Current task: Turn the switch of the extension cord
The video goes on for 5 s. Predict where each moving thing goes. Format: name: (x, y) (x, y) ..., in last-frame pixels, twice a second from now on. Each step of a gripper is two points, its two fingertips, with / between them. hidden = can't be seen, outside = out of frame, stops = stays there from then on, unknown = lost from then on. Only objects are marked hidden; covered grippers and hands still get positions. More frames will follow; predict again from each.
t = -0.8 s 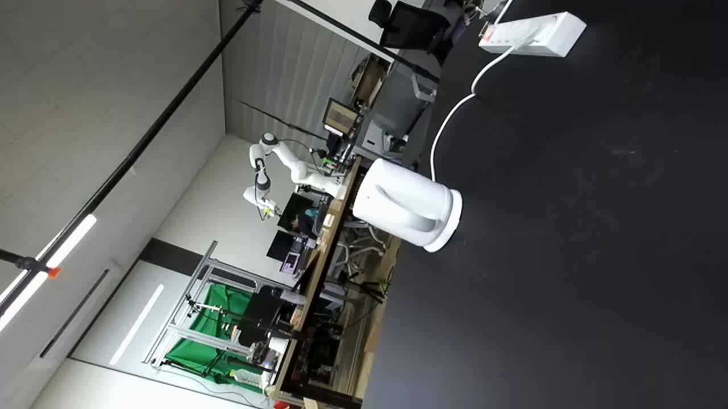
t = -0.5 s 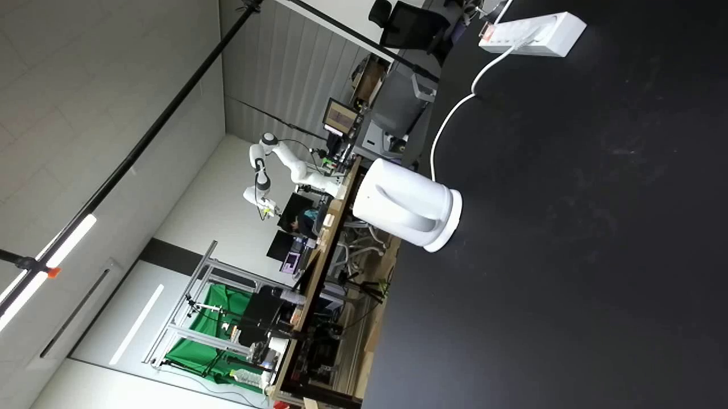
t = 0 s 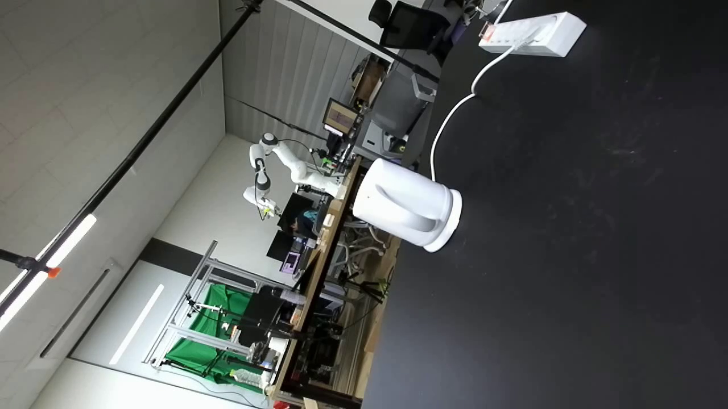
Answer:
black robot gripper: outside outside outside outside (424, 9)/(427, 4) (434, 12)/(436, 7) (446, 13)/(448, 8) (459, 15)/(461, 10) (472, 17)/(474, 13) (481, 25)/(483, 21) (484, 30)/(486, 25)

